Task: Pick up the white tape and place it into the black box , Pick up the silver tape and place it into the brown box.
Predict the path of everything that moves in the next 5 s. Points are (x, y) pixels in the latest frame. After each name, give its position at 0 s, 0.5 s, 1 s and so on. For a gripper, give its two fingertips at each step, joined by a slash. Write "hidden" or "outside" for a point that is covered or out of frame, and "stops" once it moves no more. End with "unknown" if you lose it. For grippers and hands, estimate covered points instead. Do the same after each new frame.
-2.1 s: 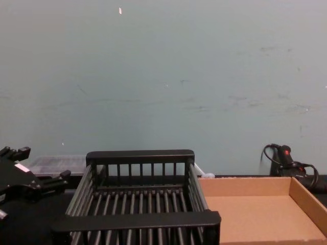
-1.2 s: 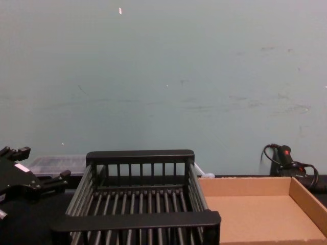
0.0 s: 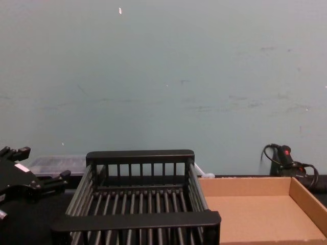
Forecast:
white tape roll: hidden hidden hidden hidden hidden hidden (279, 206) (250, 189) (222, 181) (198, 178) (180, 178)
right gripper: outside outside outside outside outside outside (289, 190)/(293, 186) (259, 174)/(263, 170) (231, 166)/(235, 162) (207, 163)/(211, 159) (189, 164)/(194, 160)

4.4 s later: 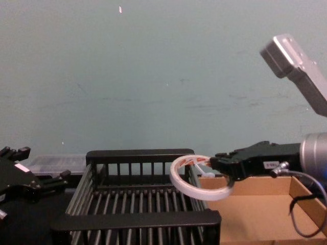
white tape roll: (202, 178) (182, 178) (172, 178) (170, 178) (167, 212) (166, 220) stops
right gripper: (211, 163)/(215, 159) (192, 164)/(196, 160) (181, 164)/(185, 160) (179, 163)/(183, 160) (174, 167)/(188, 157) (170, 171)/(193, 154) (171, 171)/(201, 150) (195, 162)/(226, 143) (226, 176)/(256, 157) (238, 203)/(264, 189) (250, 229)/(272, 221)

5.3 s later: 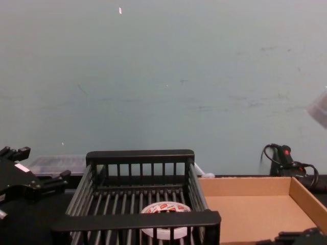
right gripper: (258, 244)/(277, 240) outside outside outside outside outside outside outside outside outside (268, 208)/(276, 201)

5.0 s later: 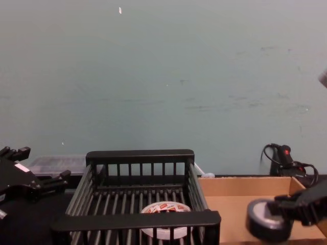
silver tape roll: (269, 220) (270, 218) (270, 217) (272, 223) (274, 230) stops
right gripper: (268, 208)/(276, 201) (268, 201)/(277, 195) (269, 195)/(279, 188) (265, 195)/(283, 184) (262, 193)/(289, 178) (278, 183)/(295, 169) (310, 178)/(302, 169) (322, 189)/(313, 181) stops

